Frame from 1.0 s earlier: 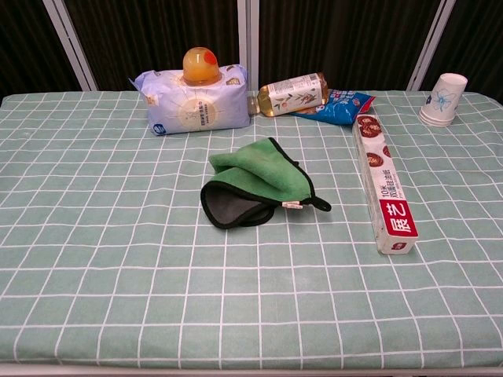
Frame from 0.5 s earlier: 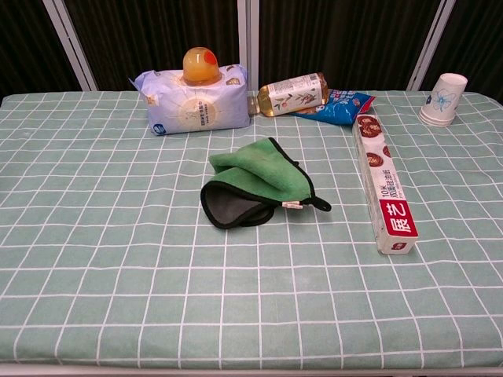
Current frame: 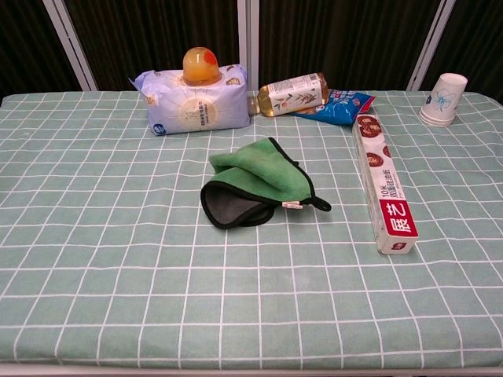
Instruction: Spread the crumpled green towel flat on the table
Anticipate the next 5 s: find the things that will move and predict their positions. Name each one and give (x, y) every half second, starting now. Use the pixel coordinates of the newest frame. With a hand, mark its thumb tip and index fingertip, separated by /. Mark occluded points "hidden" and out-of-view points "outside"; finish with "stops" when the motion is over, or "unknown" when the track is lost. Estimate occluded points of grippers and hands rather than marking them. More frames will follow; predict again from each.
green towel with grey back: (256, 182) (256, 182) (256, 182) (254, 182) (248, 182) (244, 173) (247, 154) (246, 143) (244, 145) (241, 146) (242, 142)
left robot hand: outside outside outside outside outside outside (52, 151)/(44, 101) (128, 149)/(136, 114) (183, 149)/(176, 139) (206, 163)/(191, 154) (214, 186)/(197, 177)
right robot hand: outside (414, 200)/(394, 160) (329, 209)/(314, 177) (297, 207)/(286, 175) (293, 183)/(286, 172) (273, 124)/(268, 112) (246, 78)/(244, 60) (233, 63)/(235, 44) (225, 69)/(222, 50) (220, 70)/(214, 51) (219, 63)/(214, 44)

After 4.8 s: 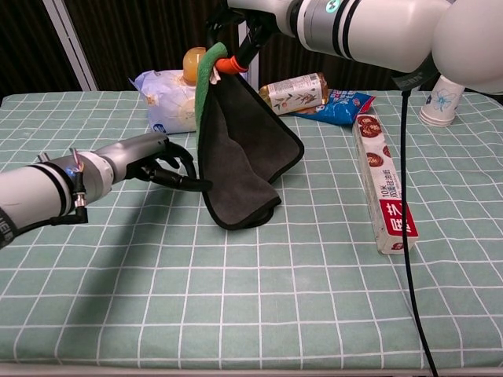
green towel with grey back: (240, 143) (243, 140) (245, 137) (243, 130) (232, 108) (211, 81) (203, 99) (211, 162) (218, 205) (224, 231) (223, 232)
left robot hand: (211, 185)/(194, 177) (218, 188)/(201, 178) (215, 190)/(204, 177) (189, 166)/(188, 149) (146, 98)/(150, 82) (112, 42)/(116, 28) (99, 69)/(97, 56) (96, 157)/(86, 146) (102, 220)/(112, 188) (84, 224)/(122, 155) (51, 174)/(83, 100)
right robot hand: (216, 64)/(211, 46) (223, 61)/(218, 41) (231, 56)/(228, 35) (257, 45)/(257, 24) (284, 23)/(285, 8) (278, 15)/(278, 4) (278, 66)/(276, 48) (294, 156)/(283, 139) (308, 219)/(290, 190) (359, 225)/(328, 171) (418, 174)/(381, 114)

